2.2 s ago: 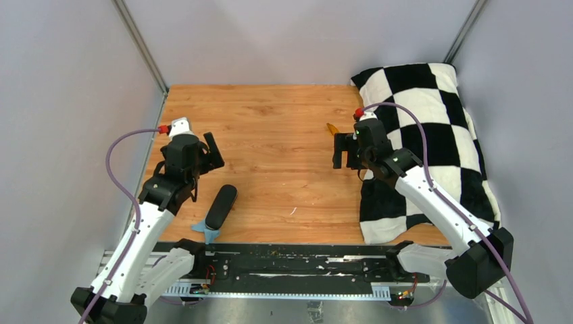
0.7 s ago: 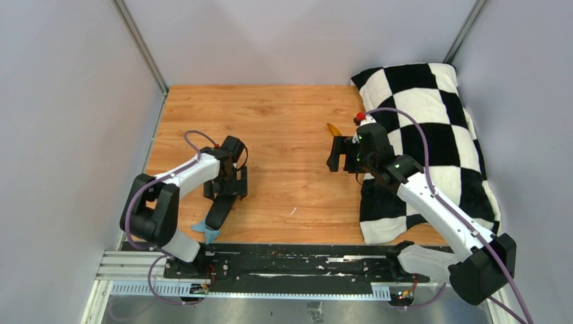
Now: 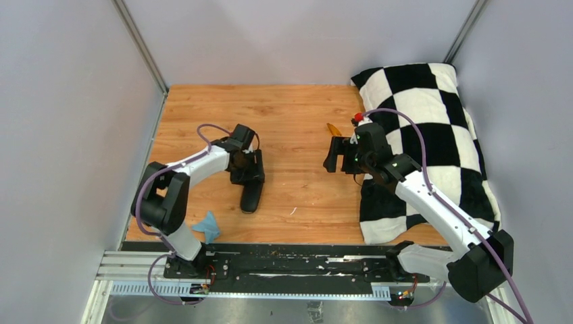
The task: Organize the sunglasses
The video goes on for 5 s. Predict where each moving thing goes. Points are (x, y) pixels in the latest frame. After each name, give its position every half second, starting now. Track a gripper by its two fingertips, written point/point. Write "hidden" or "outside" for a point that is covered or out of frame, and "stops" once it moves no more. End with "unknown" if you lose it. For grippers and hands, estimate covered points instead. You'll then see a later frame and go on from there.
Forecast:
black glasses case: (253, 191) (266, 188) (271, 188) (271, 185) (274, 175) (282, 165) (293, 160) (293, 159) (292, 158) (291, 154) (290, 150)
robot's left gripper: (247, 184)/(264, 180) (257, 172)/(282, 170) (256, 180)/(280, 188) (259, 187)/(278, 195) (265, 187)/(279, 193) (283, 169)/(292, 168) (291, 166)/(296, 166) (291, 166)/(296, 165) (291, 164)/(295, 163) (291, 165)/(294, 163) (287, 154)/(286, 147)
robot's right gripper: (325, 163)/(348, 164) (325, 162)/(347, 163) (323, 163)/(345, 164) (323, 164)/(345, 166) (323, 166)/(344, 168) (310, 170)/(323, 172) (304, 153)/(307, 154) (302, 146)/(299, 148) (298, 146)/(294, 148) (298, 147)/(294, 149) (301, 143)/(297, 145)

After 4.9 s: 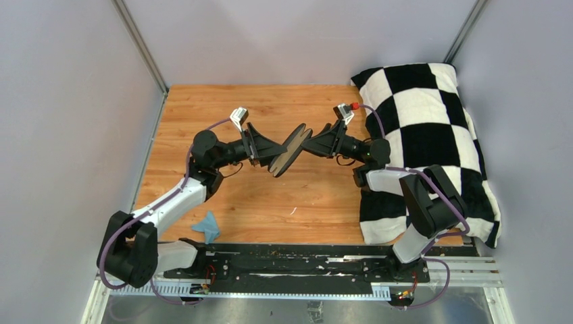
black glasses case: (290, 150) (290, 149) (288, 150) (285, 151) (283, 150) (281, 144) (280, 141) (280, 141) (279, 141) (279, 138) (278, 131)
robot's left gripper: (287, 154)/(287, 149) (285, 151)/(285, 144) (281, 152)/(283, 145) (280, 154)/(284, 148) (277, 154)/(281, 148) (277, 147)/(281, 142) (276, 145)/(280, 139) (276, 145)/(279, 139) (274, 144)/(277, 138) (274, 142)/(274, 133) (274, 132)/(270, 121)
robot's right gripper: (301, 144)/(297, 145) (300, 143)/(296, 144) (298, 145)/(294, 148) (296, 146)/(293, 150) (297, 145)/(296, 149) (297, 141)/(295, 147) (297, 138)/(295, 143) (287, 131)/(285, 135) (283, 130)/(281, 134) (283, 133)/(280, 135) (287, 130)/(283, 129)

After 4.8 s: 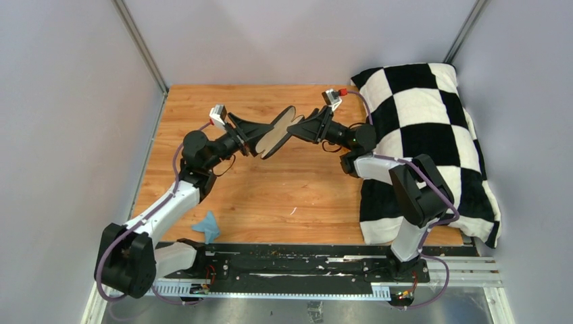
black glasses case: (278, 132) (277, 128) (278, 126) (278, 123) (277, 123) (277, 128) (277, 133) (279, 141) (284, 145) (276, 141) (275, 136)
robot's left gripper: (274, 135)/(272, 125) (273, 126)/(267, 115) (272, 124)/(267, 113) (270, 121)/(266, 110) (267, 119)/(268, 110) (270, 125)/(273, 117) (269, 128)/(272, 120) (268, 136)/(275, 124) (227, 109)/(245, 97) (211, 157)/(233, 145) (206, 167)/(230, 155)
robot's right gripper: (286, 130)/(282, 130) (286, 134)/(282, 129) (282, 140)/(278, 137) (281, 143)/(277, 141) (292, 142)/(287, 145) (282, 135)/(280, 140) (279, 137)/(279, 139) (279, 141)/(279, 142) (290, 149)/(291, 150) (281, 147)/(282, 148) (280, 139)/(286, 147)

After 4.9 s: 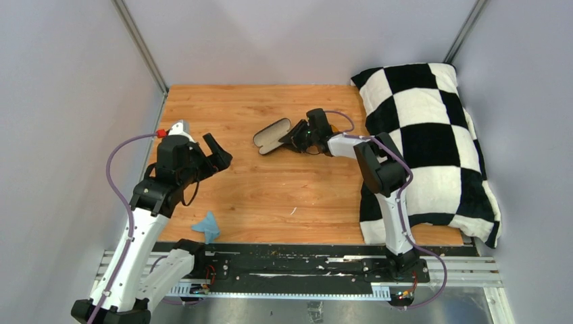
light blue cleaning cloth: (207, 227) (207, 227) (207, 227) (222, 218) (250, 202) (285, 191) (286, 191) (286, 191) (289, 196) (293, 202) (295, 205)
robot's left gripper: (206, 166)/(230, 155) (205, 180)/(228, 167) (204, 219)/(214, 209) (214, 215)/(215, 214) (273, 183)/(273, 183) (286, 170)/(304, 167) (236, 197)/(251, 190) (227, 208)/(242, 199) (231, 208)/(246, 199) (233, 210)/(248, 202) (241, 205)/(257, 197)
robot's right gripper: (280, 140)/(284, 146) (293, 142)/(306, 153) (313, 167)/(329, 172) (318, 173)/(334, 176) (326, 171)/(343, 175) (336, 175)/(353, 177) (294, 194)/(305, 190) (279, 196)/(285, 192) (281, 194)/(281, 194) (301, 205)/(302, 205) (320, 222)/(326, 219)

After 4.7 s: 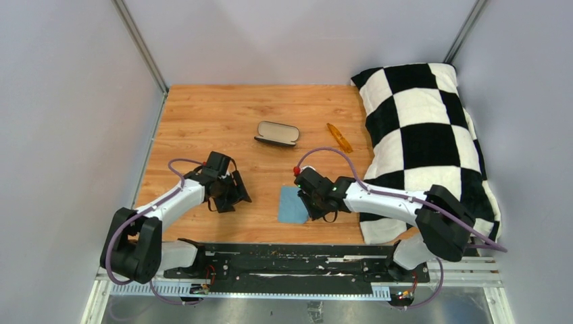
light blue cleaning cloth: (295, 205) (296, 205) (298, 205) (299, 205) (299, 205) (299, 205) (299, 205) (299, 203) (297, 195) (292, 185) (291, 192)
robot's left gripper: (235, 209)/(250, 200) (252, 209)/(269, 204) (265, 215)/(279, 212) (267, 219)/(280, 215) (271, 224)/(279, 221) (278, 221)/(284, 218) (281, 220)/(282, 219) (282, 219)/(282, 219) (286, 176)/(286, 176) (277, 160)/(277, 160) (272, 207)/(272, 207)
robot's right gripper: (310, 215)/(314, 213) (325, 223)/(334, 220) (318, 222)/(330, 219) (313, 224)/(322, 226) (313, 223)/(319, 225) (314, 222)/(320, 223) (315, 221)/(320, 223) (314, 219)/(314, 219) (304, 177)/(304, 177) (301, 164)/(301, 164) (310, 209)/(310, 209)

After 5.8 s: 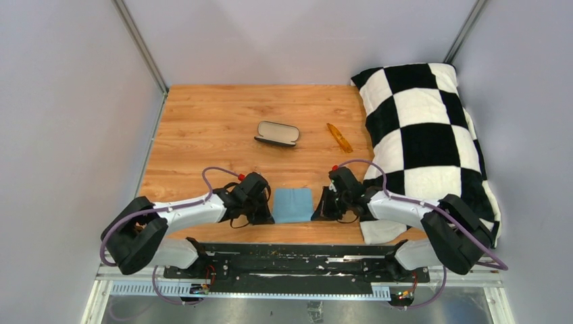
robot's left gripper: (273, 221)/(273, 221) (265, 222)/(275, 218) (265, 196)/(278, 195) (268, 198)/(280, 198) (279, 197)/(282, 197) (279, 197)/(279, 197) (278, 192)/(278, 192) (272, 187)/(285, 188) (268, 182)/(278, 182) (276, 186)/(281, 186) (277, 188)/(279, 188)
robot's right gripper: (312, 218)/(312, 218) (315, 221)/(321, 222) (316, 193)/(324, 192) (311, 195)/(321, 192) (310, 192)/(320, 189) (308, 191)/(313, 190) (310, 189)/(310, 189) (309, 186)/(315, 186) (310, 186)/(317, 185) (309, 187)/(312, 187) (310, 188)/(310, 188)

